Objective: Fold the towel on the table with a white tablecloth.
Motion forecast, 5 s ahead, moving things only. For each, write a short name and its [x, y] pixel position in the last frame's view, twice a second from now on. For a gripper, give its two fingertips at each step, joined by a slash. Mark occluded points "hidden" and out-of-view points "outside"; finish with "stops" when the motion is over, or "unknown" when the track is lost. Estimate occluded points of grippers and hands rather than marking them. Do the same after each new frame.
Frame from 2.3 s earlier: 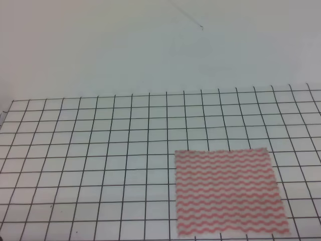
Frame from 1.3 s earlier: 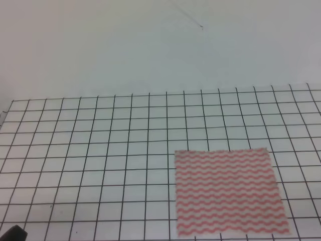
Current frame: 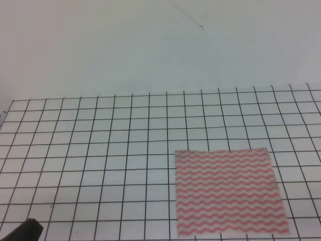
robot's left gripper: [32, 227]/[32, 227] [38, 190]/[38, 190] [67, 174]/[76, 176] [83, 190]/[101, 193] [86, 193]/[103, 196] [87, 193]/[104, 196] [87, 193]/[104, 196] [87, 194]/[104, 197] stops
robot's right gripper: outside outside outside [293, 200]/[314, 196] [282, 219]/[307, 219] [280, 226]/[305, 228] [271, 223]/[294, 226] [269, 216]/[291, 216] [275, 226]/[297, 225] [271, 228]/[293, 229] [253, 198]/[273, 199]

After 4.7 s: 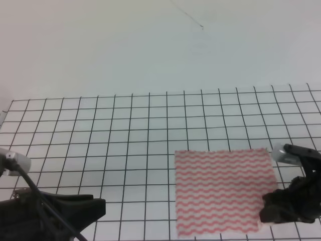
pink and white zigzag towel: [227, 192] [225, 191] [225, 191] [227, 193] [228, 193] [226, 191] [223, 188] [221, 184] [223, 177] stops
robot's left gripper: [86, 195]/[104, 198] [86, 196]/[103, 199] [85, 201]/[103, 205] [90, 209]/[107, 215] [92, 211]/[108, 217] [91, 210]/[108, 216] [92, 208]/[108, 215] [93, 206]/[109, 213] [91, 206]/[108, 213] [91, 188]/[107, 195] [122, 152]/[135, 161]
robot's right gripper: [261, 217]/[283, 218] [247, 186]/[266, 185] [272, 190]/[280, 170] [287, 211]/[302, 197] [279, 218]/[299, 212] [268, 213]/[285, 209] [274, 212]/[275, 212] [267, 178]/[267, 178] [267, 170]/[269, 170] [258, 162]/[278, 156] [260, 154]/[278, 140]

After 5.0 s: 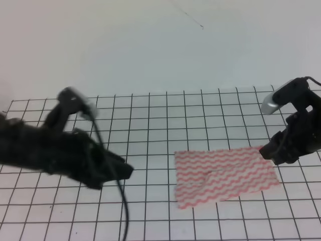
robot's left gripper: [122, 152]/[135, 161] [168, 155]/[178, 166] [181, 173]/[190, 185] [187, 184]/[194, 194] [196, 175]/[196, 175] [194, 155]/[194, 155] [191, 146]/[191, 146] [188, 148]/[193, 154] [187, 133]/[198, 143] [192, 136]/[193, 137] [187, 135]/[187, 135]
robot's right gripper: [260, 154]/[278, 140] [260, 161]/[276, 145] [260, 162]/[276, 147] [260, 160]/[276, 144] [259, 159]/[276, 143] [259, 158]/[276, 143] [259, 158]/[276, 143] [259, 153]/[277, 138] [257, 145]/[273, 131] [253, 163]/[267, 151] [251, 162]/[254, 159]

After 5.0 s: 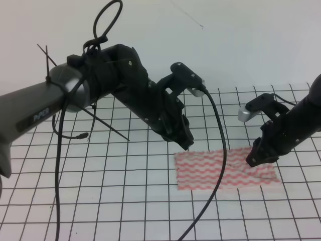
robot's left gripper: [187, 135]/[187, 135] [178, 131]/[178, 131] [178, 131]/[178, 131] [178, 131]/[178, 131] [176, 127]/[176, 127] [165, 109]/[165, 109] [135, 109]/[135, 109] [134, 107]/[134, 107] [136, 109]/[136, 109] stops
robot's right gripper: [251, 162]/[254, 159] [254, 152]/[254, 152] [256, 144]/[256, 144] [257, 142]/[257, 142] [254, 143]/[266, 135] [233, 138]/[244, 123] [206, 161]/[212, 146] [204, 156]/[210, 140] [208, 162]/[214, 146] [202, 170]/[207, 154] [198, 175]/[202, 160]

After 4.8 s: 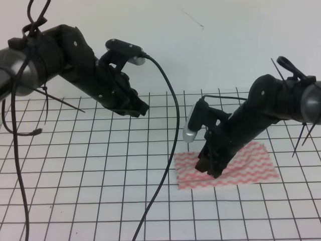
pink and white zigzag towel: [227, 166] [227, 167] [226, 166] [226, 166] [226, 166] [226, 166] [226, 166] [226, 165] [224, 165] [221, 165] [216, 165]
robot's left gripper: [137, 109]/[138, 109] [137, 109]/[138, 109] [138, 109]/[138, 109] [138, 110]/[138, 110] [144, 114]/[144, 114] [161, 124]/[161, 124] [163, 128]/[164, 128] [163, 127]/[164, 127] [163, 127]/[164, 127] [164, 126]/[164, 126] [166, 122]/[166, 122]
robot's right gripper: [198, 173]/[202, 157] [199, 175]/[201, 164] [198, 161]/[198, 161] [195, 158]/[198, 147] [211, 129]/[225, 113] [251, 143]/[270, 137] [259, 159]/[280, 155] [260, 167]/[279, 164] [258, 167]/[273, 165] [258, 167]/[263, 166] [247, 159]/[249, 159]

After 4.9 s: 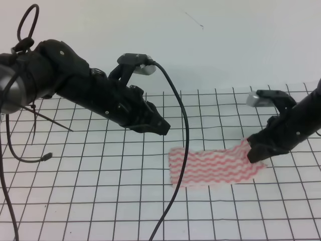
pink and white zigzag towel: [218, 165] [209, 165] [198, 166] [196, 166] stops
robot's left gripper: [165, 123]/[165, 123] [162, 116]/[162, 116] [126, 102]/[126, 102] [121, 100]/[121, 100] [121, 100]/[121, 100] [122, 100]/[122, 100] [137, 100]/[138, 100] [174, 129]/[174, 129] [181, 159]/[181, 159] [174, 164]/[174, 164] [154, 90]/[154, 90]
robot's right gripper: [250, 160]/[252, 160] [228, 159]/[228, 158] [198, 158]/[199, 158] [186, 164]/[186, 164] [179, 168]/[180, 167] [167, 164]/[175, 161] [183, 150]/[187, 148] [201, 148]/[201, 148] [205, 127]/[205, 127] [224, 97]/[224, 97] [283, 20]/[283, 20]

